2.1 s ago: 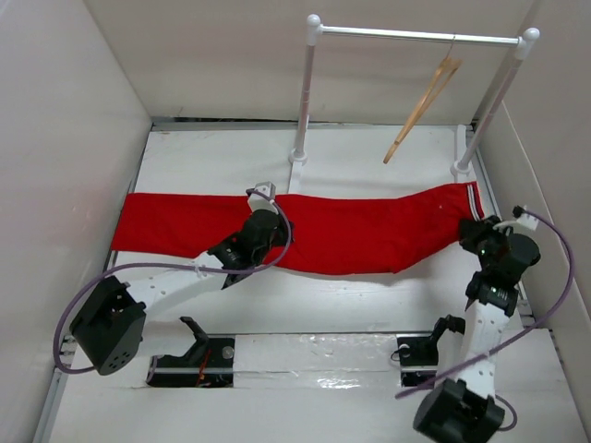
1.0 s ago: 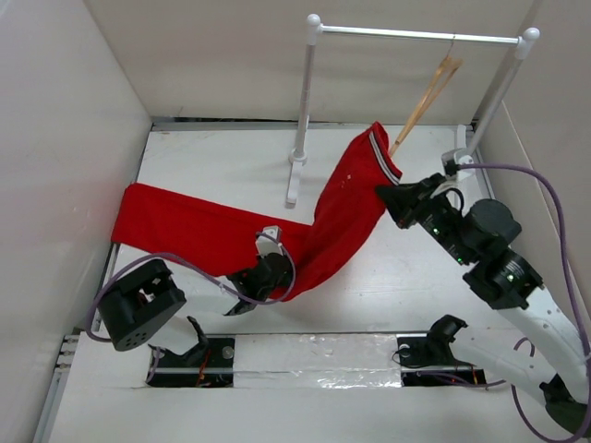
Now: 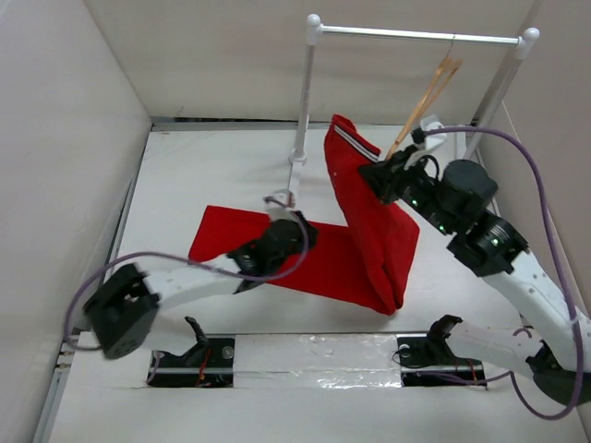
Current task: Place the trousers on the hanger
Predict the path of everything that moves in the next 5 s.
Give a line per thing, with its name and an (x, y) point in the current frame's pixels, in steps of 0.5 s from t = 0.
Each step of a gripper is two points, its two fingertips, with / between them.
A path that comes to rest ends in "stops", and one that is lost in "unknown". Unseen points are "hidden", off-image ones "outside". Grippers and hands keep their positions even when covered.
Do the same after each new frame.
red trousers: (332, 240) (294, 241) (283, 249) (279, 249) (276, 243) (275, 236) stops
robot's left gripper: (312, 232)/(319, 231) (216, 197)/(223, 194) (203, 207)/(213, 202) (240, 225)/(251, 219) (205, 246)/(211, 237) (220, 230)/(222, 228) (281, 223)/(283, 223) (308, 224)/(310, 224) (303, 218)/(308, 220) stops
robot's right gripper: (359, 165)/(359, 165) (255, 162)/(255, 162) (241, 233)/(242, 232) (309, 294)/(309, 294) (343, 264)/(343, 264) (350, 231)/(350, 231) (354, 245)/(354, 245) (426, 117)/(429, 118) (409, 122)/(426, 124) (419, 122)/(427, 123) (428, 123)/(430, 123)

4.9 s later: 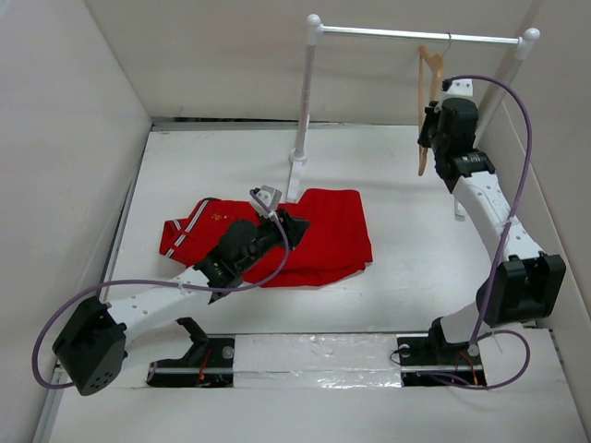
wooden hanger: (429, 100) (437, 113) (433, 109) (425, 81) (413, 97) (401, 99) (422, 89) (404, 143) (386, 194) (381, 203) (368, 211)
white clothes rack: (411, 111) (412, 113) (421, 124) (440, 105) (446, 110) stops
robot's left gripper: (303, 219)/(309, 221) (304, 222)/(316, 226) (316, 221)/(329, 227) (311, 216)/(324, 221) (309, 214)/(322, 218) (313, 204)/(326, 208) (313, 205)/(327, 209) (333, 192)/(350, 198) (370, 180)/(393, 185) (373, 181)/(390, 183) (362, 202)/(365, 203)
robot's right gripper: (425, 125)/(427, 125) (440, 131)/(442, 131) (434, 135)/(437, 136) (427, 102)/(430, 101) (410, 118)/(413, 118) (409, 115)/(412, 115) (427, 106)/(429, 106) (414, 155)/(417, 155) (391, 210)/(393, 210) (384, 214)/(387, 214) (373, 233)/(398, 229)

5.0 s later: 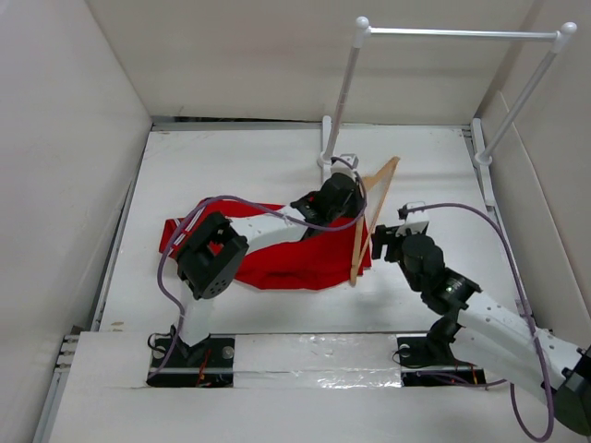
red trousers: (276, 241) (276, 241) (276, 241) (276, 242) (275, 245) (294, 239) (323, 237) (330, 239) (323, 243) (326, 243) (336, 237)
wooden hanger: (368, 211) (368, 223) (361, 233) (359, 233) (356, 233) (345, 236) (324, 243) (319, 246) (313, 244) (314, 233) (322, 223)
robot's left gripper: (362, 203)/(365, 203) (357, 218)/(361, 218) (348, 227)/(351, 226) (348, 226)/(351, 225) (342, 226)/(345, 225) (332, 228)/(336, 227) (314, 235)/(318, 234) (310, 236)/(315, 236) (309, 228)/(314, 228) (312, 215)/(317, 216) (323, 205)/(329, 206)
robot's right gripper: (373, 233)/(398, 229) (383, 233)/(383, 233) (361, 233)/(372, 230) (354, 228)/(366, 225) (361, 233)/(361, 233) (380, 220)/(380, 220) (410, 211)/(410, 211) (418, 219)/(418, 219) (407, 214)/(427, 216) (327, 241)/(337, 232) (304, 250)/(317, 241)

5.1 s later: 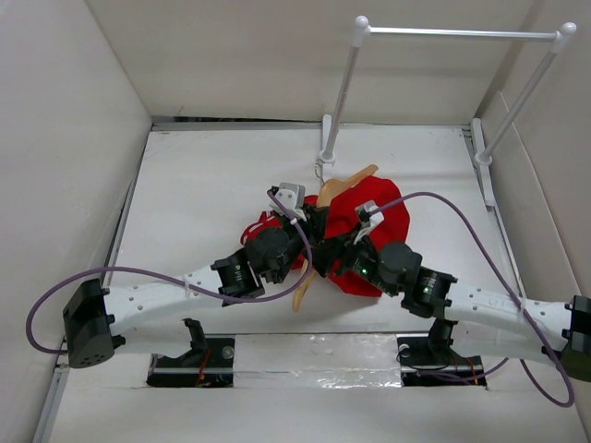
red trousers: (338, 235) (347, 230) (363, 217) (388, 191) (408, 166) (411, 148) (401, 137) (402, 132) (407, 133) (404, 126) (404, 126)
wooden hanger: (323, 221) (328, 215) (339, 203) (374, 167) (397, 131) (399, 107) (395, 102) (401, 96) (408, 97) (409, 103) (409, 103)
robot's left gripper: (323, 205)/(328, 206) (328, 201)/(333, 202) (321, 187)/(339, 192) (304, 177)/(325, 183) (284, 201)/(296, 203) (274, 208)/(287, 209) (272, 212)/(285, 213) (271, 211)/(284, 213) (271, 212)/(285, 214) (267, 209)/(291, 211) (249, 213)/(274, 211)
robot's right gripper: (303, 248)/(316, 240) (304, 239)/(311, 235) (313, 231)/(318, 229) (337, 201)/(341, 201) (385, 128)/(388, 129) (380, 108)/(383, 110) (379, 111)/(382, 112) (387, 103)/(389, 105) (394, 105)/(397, 107) (403, 106)/(421, 107) (398, 189)/(422, 176)

